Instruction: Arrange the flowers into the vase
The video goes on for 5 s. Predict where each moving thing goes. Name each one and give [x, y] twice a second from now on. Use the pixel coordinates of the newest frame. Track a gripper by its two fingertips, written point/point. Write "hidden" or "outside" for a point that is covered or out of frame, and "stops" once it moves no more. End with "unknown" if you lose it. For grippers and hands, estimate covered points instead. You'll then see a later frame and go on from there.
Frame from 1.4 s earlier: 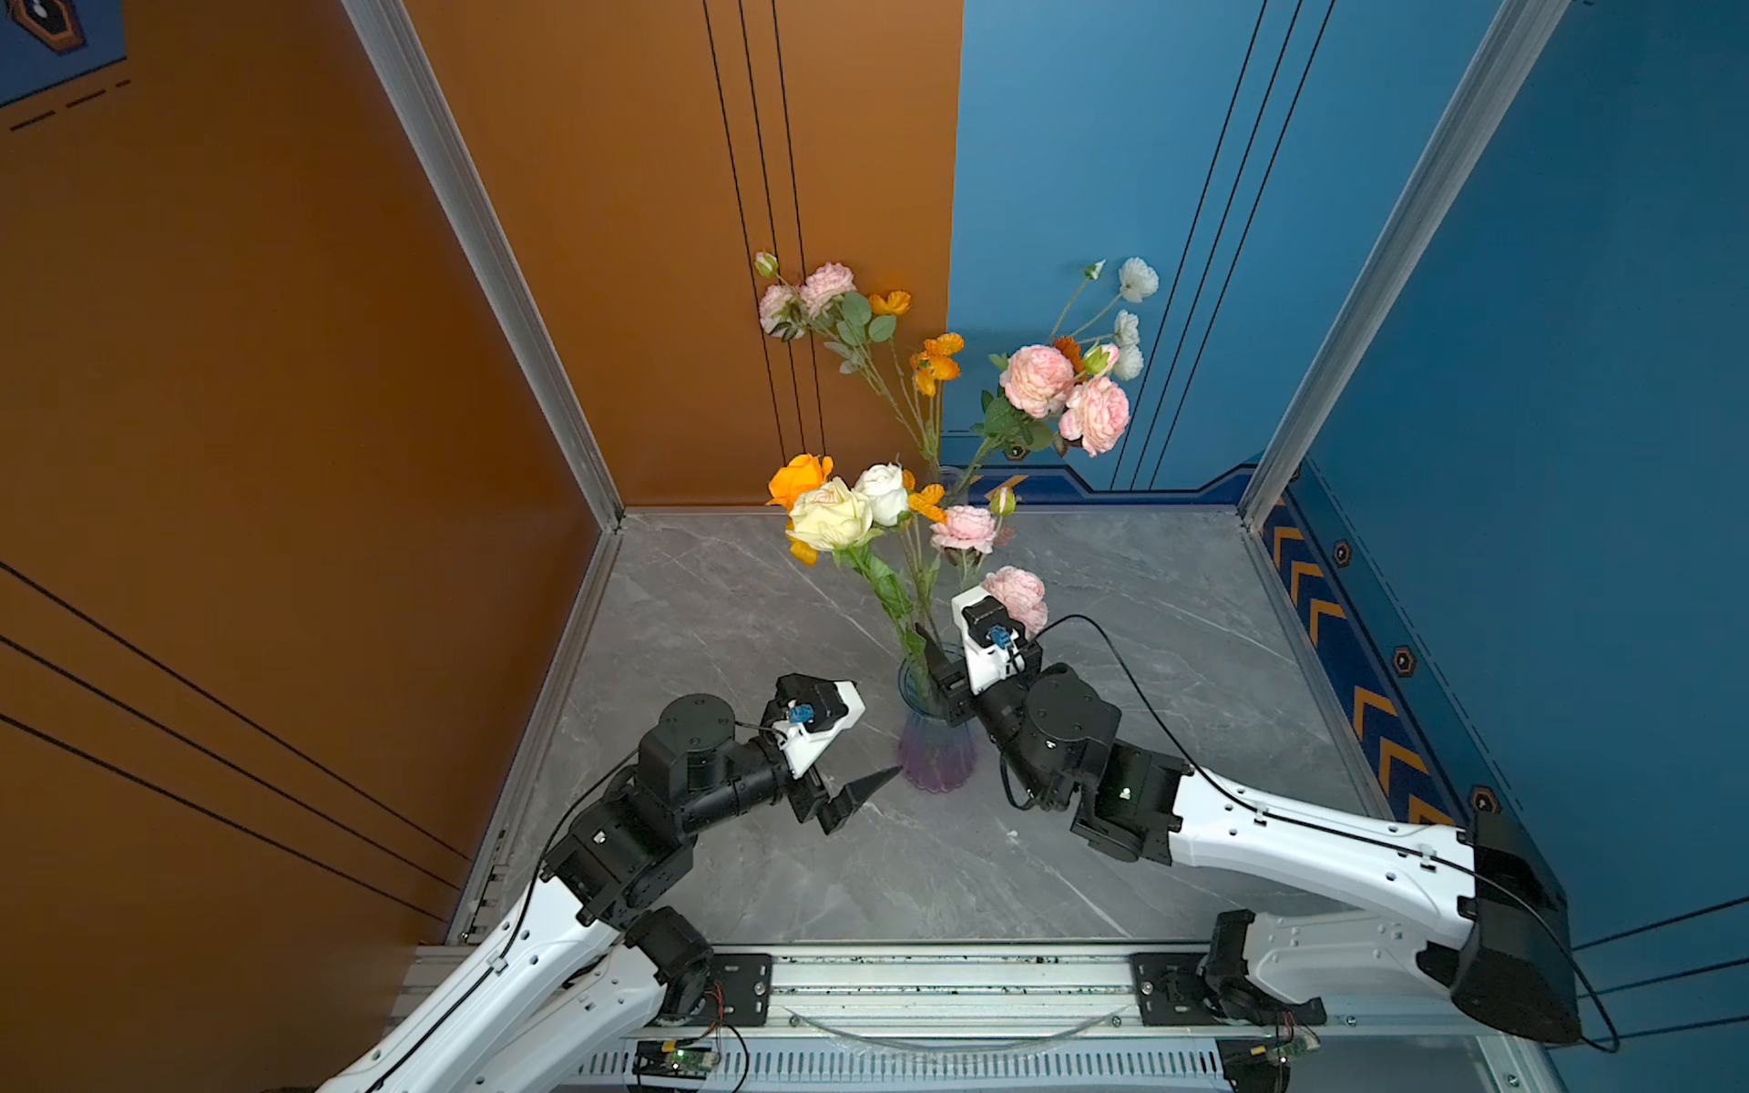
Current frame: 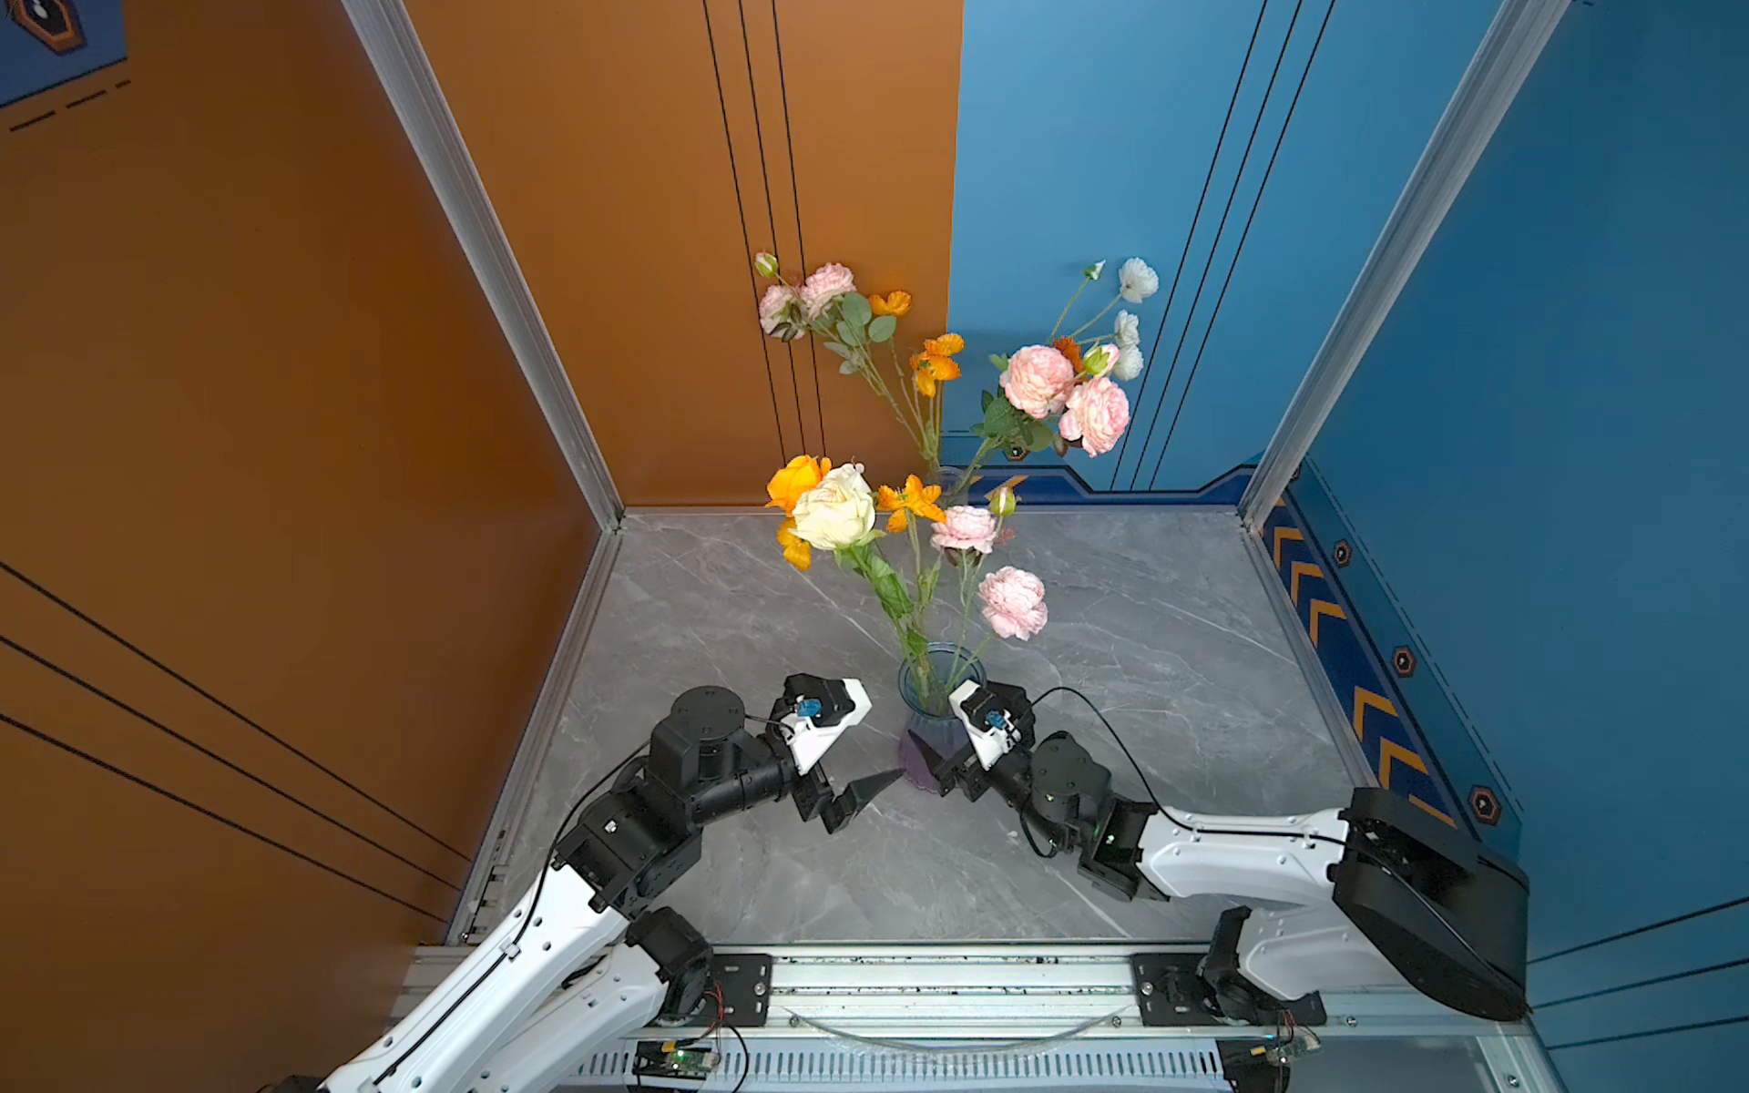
blue and purple glass vase: [937, 721] [933, 717] [943, 725] [1009, 700] [1140, 650] [1216, 633] [1293, 615] [1236, 592] [1188, 574] [1160, 564] [1166, 567]
white rose with stem: [874, 560] [868, 558] [844, 581] [925, 560] [1074, 495] [1223, 447] [1372, 399] [1257, 410] [1185, 414] [1150, 415] [1159, 416]
robot's left gripper: [861, 690]/[901, 768] [864, 692]/[904, 770] [867, 694]/[905, 773] [868, 695]/[906, 773] [869, 696]/[907, 773] [873, 698]/[910, 773] [874, 698]/[911, 773] [897, 706]/[927, 784] stops
robot's right gripper: [911, 732]/[970, 680] [910, 707]/[958, 668] [916, 715]/[954, 680] [963, 702]/[1007, 663] [1107, 630]/[1170, 610] [1264, 559]/[1333, 576] [1310, 555]/[1370, 583] [1233, 555]/[1284, 573] [1157, 526]/[1203, 536] [1154, 527]/[1200, 539] [1155, 513]/[1217, 536]

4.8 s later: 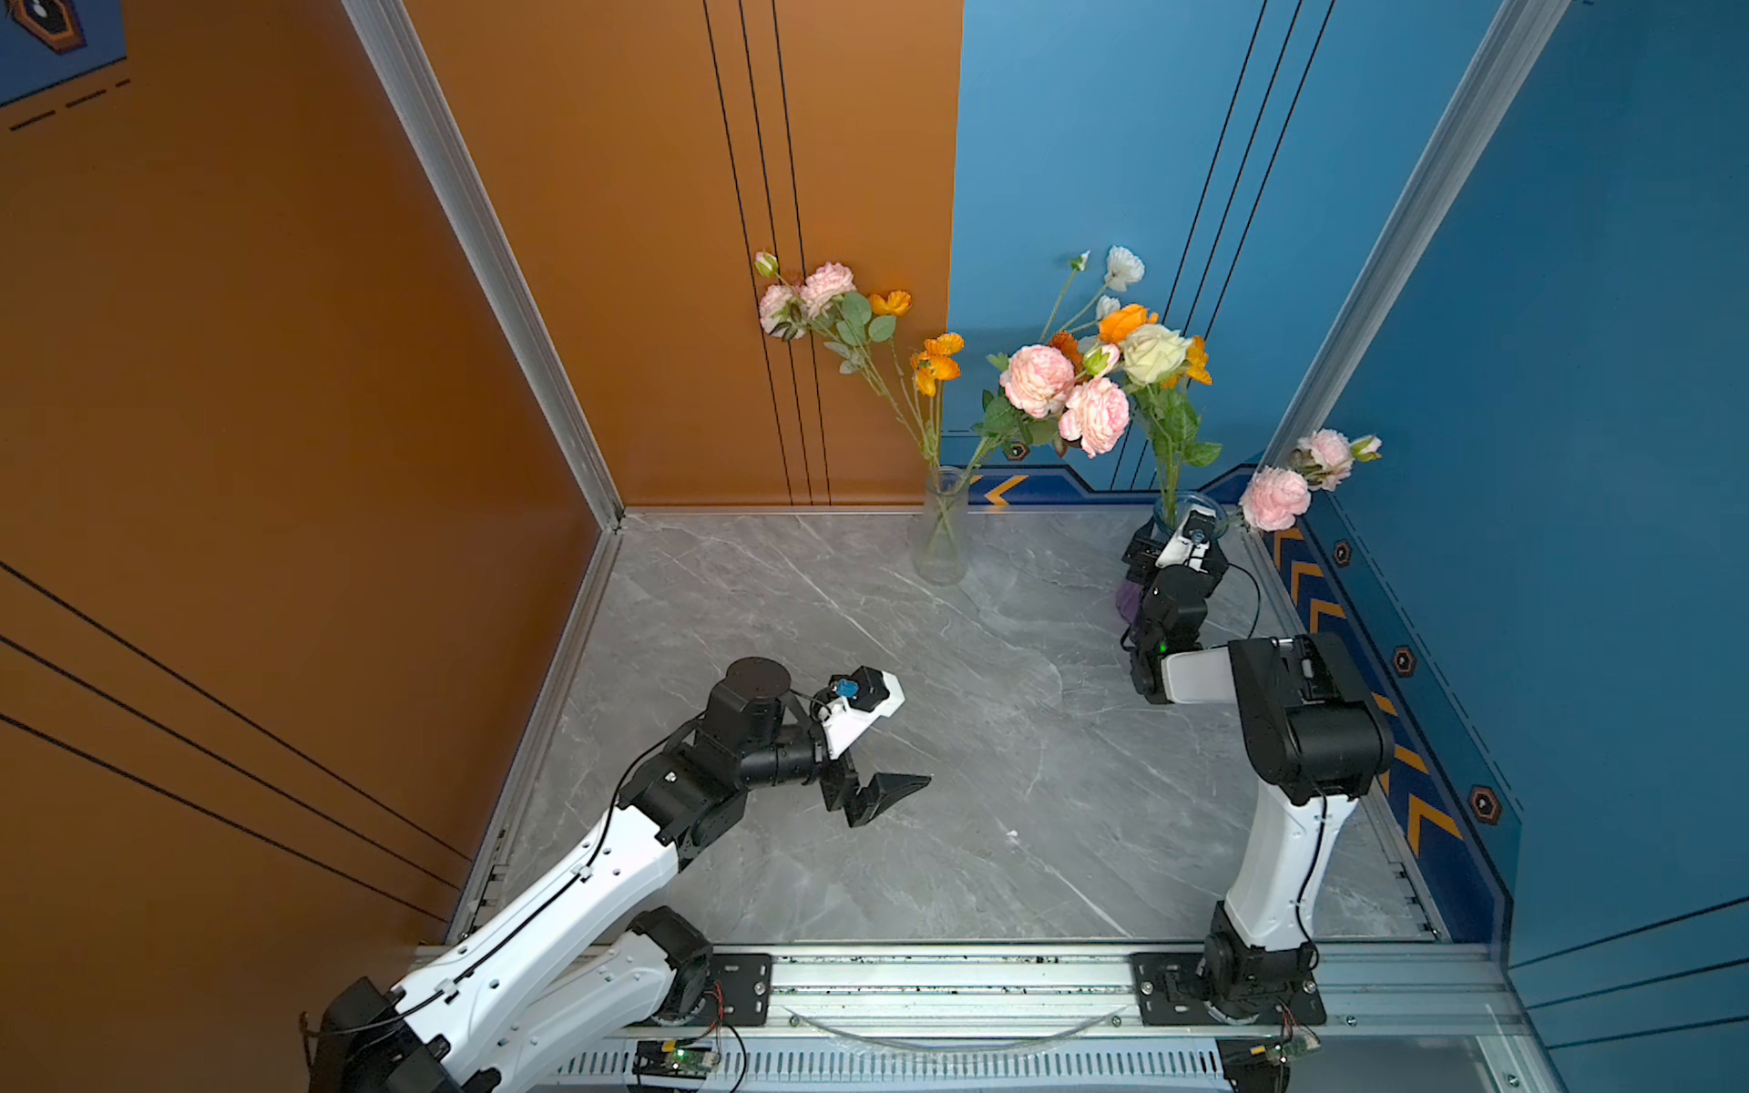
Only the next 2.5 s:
robot's left gripper: [898, 705]/[926, 779] [897, 704]/[926, 778] [892, 699]/[922, 774] [768, 653]/[838, 683] [678, 694]/[748, 697] [673, 666]/[741, 660]
robot's right gripper: [1156, 517]/[1212, 536] [1158, 530]/[1225, 556] [1166, 597]/[1234, 626] [1191, 634]/[1270, 663] [1171, 702]/[1248, 718] [1136, 676]/[1204, 684]

